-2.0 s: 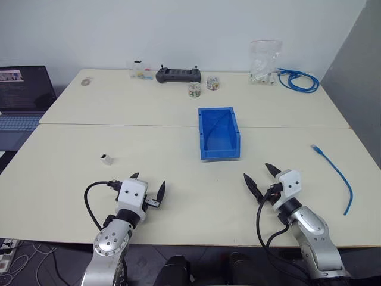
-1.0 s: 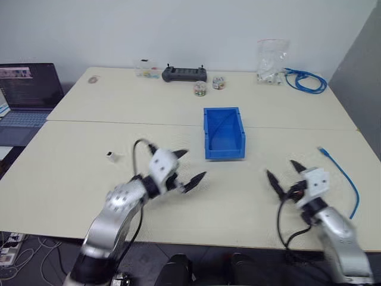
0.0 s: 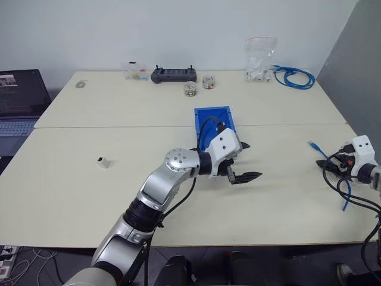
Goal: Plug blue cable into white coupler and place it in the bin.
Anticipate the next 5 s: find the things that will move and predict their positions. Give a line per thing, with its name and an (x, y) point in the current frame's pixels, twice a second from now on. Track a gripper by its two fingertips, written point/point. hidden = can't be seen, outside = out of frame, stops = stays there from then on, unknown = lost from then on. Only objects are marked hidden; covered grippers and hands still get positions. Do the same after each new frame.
short blue cable: (339, 171) (338, 171) (338, 171) (248, 181) (227, 184) (227, 184) (226, 184) (226, 184) (239, 176) (269, 141) (272, 139)
left gripper: (251, 146)/(263, 173) (250, 148)/(262, 176) (218, 165)/(226, 192) (162, 177)/(171, 203) (152, 180)/(160, 205) (167, 176)/(173, 200) (182, 171)/(185, 192) (184, 185)/(184, 193) (196, 183)/(197, 187) (214, 168)/(215, 171) (214, 170)/(215, 174)
right gripper: (316, 161)/(330, 156) (327, 161)/(329, 160) (312, 157)/(313, 155) (227, 176)/(228, 174) (206, 186)/(206, 176) (213, 193)/(214, 176) (222, 200)/(224, 180) (224, 202)/(226, 182) (223, 205)/(226, 185) (221, 195)/(224, 178) (216, 180)/(218, 168)

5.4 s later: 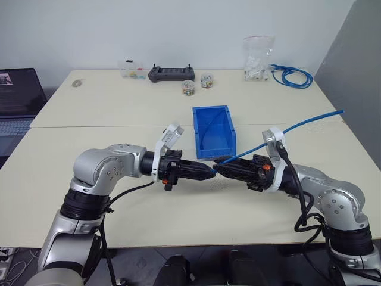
short blue cable: (274, 138) (278, 136) (278, 137) (275, 140) (274, 139) (273, 138) (273, 137) (273, 137) (274, 138) (274, 145) (262, 151)
left gripper: (214, 172)/(215, 175) (217, 172)/(219, 176) (195, 173)/(200, 188) (141, 161)/(166, 169) (117, 161)/(144, 160) (103, 164)/(125, 156) (99, 164)/(117, 154) (102, 163)/(113, 156) (107, 159)/(117, 155) (139, 158)/(149, 160) (164, 168)/(171, 175)
right gripper: (213, 167)/(214, 160) (216, 165)/(217, 162) (219, 165)/(219, 162) (219, 166)/(219, 163) (220, 165)/(221, 162) (221, 165)/(222, 162) (221, 165)/(223, 162) (222, 164)/(223, 161) (223, 166)/(224, 163) (224, 171)/(225, 168) (217, 175)/(218, 171)

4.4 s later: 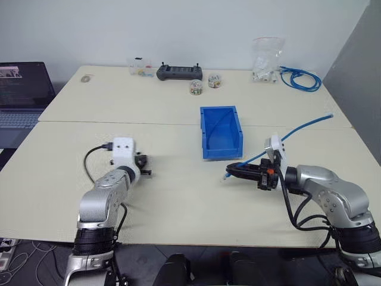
short blue cable: (276, 144) (264, 150) (252, 156) (241, 161) (237, 160) (233, 160) (230, 161) (222, 163) (214, 163) (210, 163) (208, 164)
white coupler: hidden hidden hidden (204, 189) (203, 189) (201, 190) (200, 190) (199, 191) (198, 191) stops
left gripper: (133, 156)/(145, 157) (159, 166)/(167, 172) (185, 176)/(189, 186) (206, 184)/(207, 198) (204, 184)/(205, 199) (203, 184)/(204, 199) (202, 185)/(203, 200) (201, 185)/(203, 200) stops
right gripper: (226, 170)/(227, 167) (219, 175)/(220, 171) (212, 179)/(213, 174) (205, 184)/(206, 179) (202, 185)/(203, 179) (200, 185)/(201, 180) (199, 187)/(200, 182) (197, 188)/(198, 183) (194, 188)/(195, 184) stops

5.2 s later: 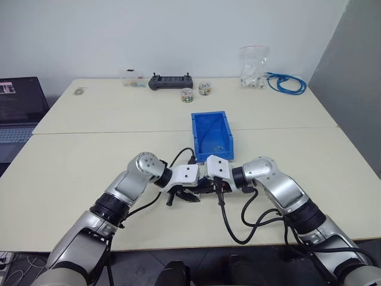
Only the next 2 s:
short blue cable: (208, 164) (210, 164) (232, 155) (267, 95) (224, 94)
white coupler: (196, 193) (197, 194) (204, 189) (203, 131) (223, 144)
left gripper: (199, 187)/(201, 201) (199, 188)/(201, 202) (189, 186)/(189, 204) (180, 135)/(193, 158) (192, 127)/(204, 151)
right gripper: (192, 191)/(193, 186) (193, 191)/(194, 186) (202, 181)/(203, 176) (209, 120)/(210, 117) (225, 126)/(234, 120)

